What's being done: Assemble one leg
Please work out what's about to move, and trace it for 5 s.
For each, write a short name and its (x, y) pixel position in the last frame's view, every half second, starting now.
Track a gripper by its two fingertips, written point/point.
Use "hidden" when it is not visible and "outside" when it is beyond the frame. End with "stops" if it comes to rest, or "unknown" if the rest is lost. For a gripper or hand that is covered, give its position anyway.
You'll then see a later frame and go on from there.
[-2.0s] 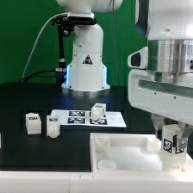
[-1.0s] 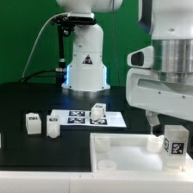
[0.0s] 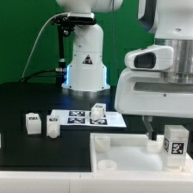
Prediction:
white table leg with tags: (176, 147) (172, 146) (168, 147) (175, 148) stops
white square tabletop: (142, 154) (140, 153) (138, 153) (142, 154) stops
gripper: (153, 139)/(191, 142) (165, 139)/(182, 142) (162, 139)/(174, 145) (175, 140)/(179, 147) (164, 136)/(191, 148) (158, 138)/outside (160, 142)/(191, 146) (167, 143)/(184, 146) (170, 142)/(180, 148) (173, 141)/(180, 150) (166, 139)/outside

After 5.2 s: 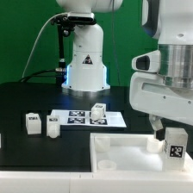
white table leg with tags: (176, 149) (176, 149) (175, 149) (175, 149) (175, 150) (175, 150) (175, 150) (175, 150) (175, 150) (169, 149) (170, 150)
white square tabletop: (142, 154) (142, 154) (142, 154) (142, 154) (142, 154) (141, 154) (141, 154) (141, 154) (141, 154) (138, 153) (138, 153)
gripper: (164, 140)/outside (157, 143)/outside (162, 143)/(188, 146) (165, 143)/(181, 147) (167, 141)/(174, 148) (166, 139)/(175, 151) (159, 138)/(191, 149) (153, 141)/(191, 147) (150, 142)/(189, 143) (161, 141)/(179, 144) (161, 141)/(176, 147)

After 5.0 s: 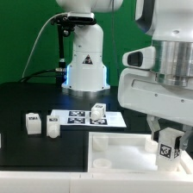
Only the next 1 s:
white table leg with tags: (170, 150) (176, 150) (175, 150)
white square tabletop: (138, 153) (142, 153) (142, 151)
gripper: (161, 141)/(176, 147) (170, 140)/(175, 147) (173, 139)/(173, 146)

